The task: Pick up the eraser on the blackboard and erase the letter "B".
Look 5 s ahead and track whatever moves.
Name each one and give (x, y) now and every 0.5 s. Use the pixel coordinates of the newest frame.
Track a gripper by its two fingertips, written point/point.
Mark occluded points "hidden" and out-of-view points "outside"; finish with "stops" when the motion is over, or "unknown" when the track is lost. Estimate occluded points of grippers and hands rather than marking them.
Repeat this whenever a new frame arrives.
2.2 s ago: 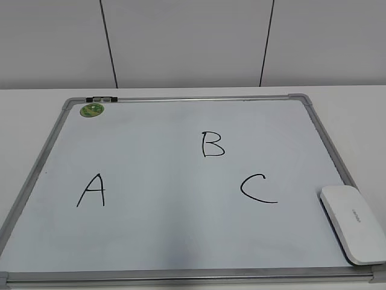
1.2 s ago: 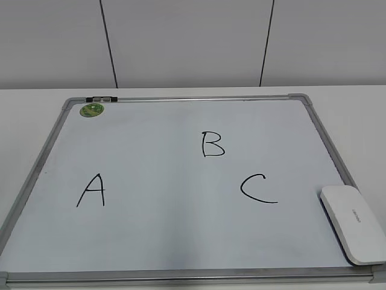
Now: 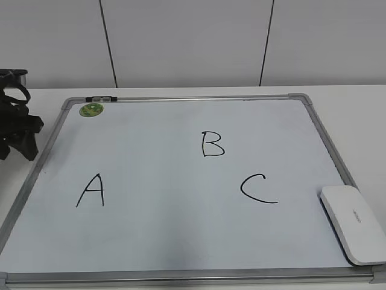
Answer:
white eraser: (354, 225) (354, 225) (354, 225) (354, 225) (354, 225) (354, 225) (354, 225) (354, 225) (354, 225) (354, 225) (359, 214)
robot's left gripper: (22, 154)/(48, 155) (33, 157)/(52, 157) (38, 168)/(54, 168) (47, 171)/(53, 171) stops
robot's right gripper: outside outside outside outside outside outside outside (345, 221)/outside (340, 222)/(380, 214) (336, 231)/(372, 223) (342, 231)/(375, 223)

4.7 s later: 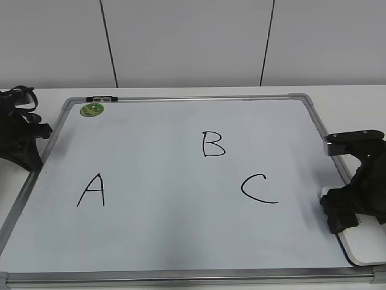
white eraser: (354, 225) (360, 207) (303, 173) (247, 138) (227, 137) (226, 137) (196, 149) (209, 143) (222, 138) (235, 132) (258, 106)
robot's right gripper: (337, 231)/(370, 224) (344, 211)/(377, 203) (284, 142)/(312, 133) (227, 134)/(250, 126) (212, 140)/(233, 133) (209, 143)/(230, 136) (180, 156)/(200, 144) (177, 157)/(197, 145) (191, 150)/(212, 139) (224, 137)/(245, 130) (244, 115)/(266, 108)

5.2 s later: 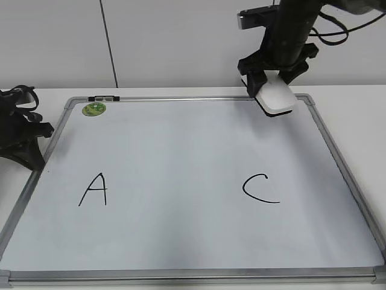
white eraser: (269, 93) (331, 125) (335, 140) (324, 155) stops
robot's left gripper: (51, 170)/(53, 170) (52, 170)/(53, 170) (52, 170)/(53, 170) (52, 171)/(53, 170) (51, 170)/(54, 169) (27, 114)/(47, 112) outside outside stops
robot's right gripper: (254, 95)/(277, 88) (313, 126)/(341, 122) (315, 140)/(343, 138) (307, 156)/(333, 155) (304, 141)/(334, 139) (319, 101)/(352, 99) (353, 56)/outside outside outside stops

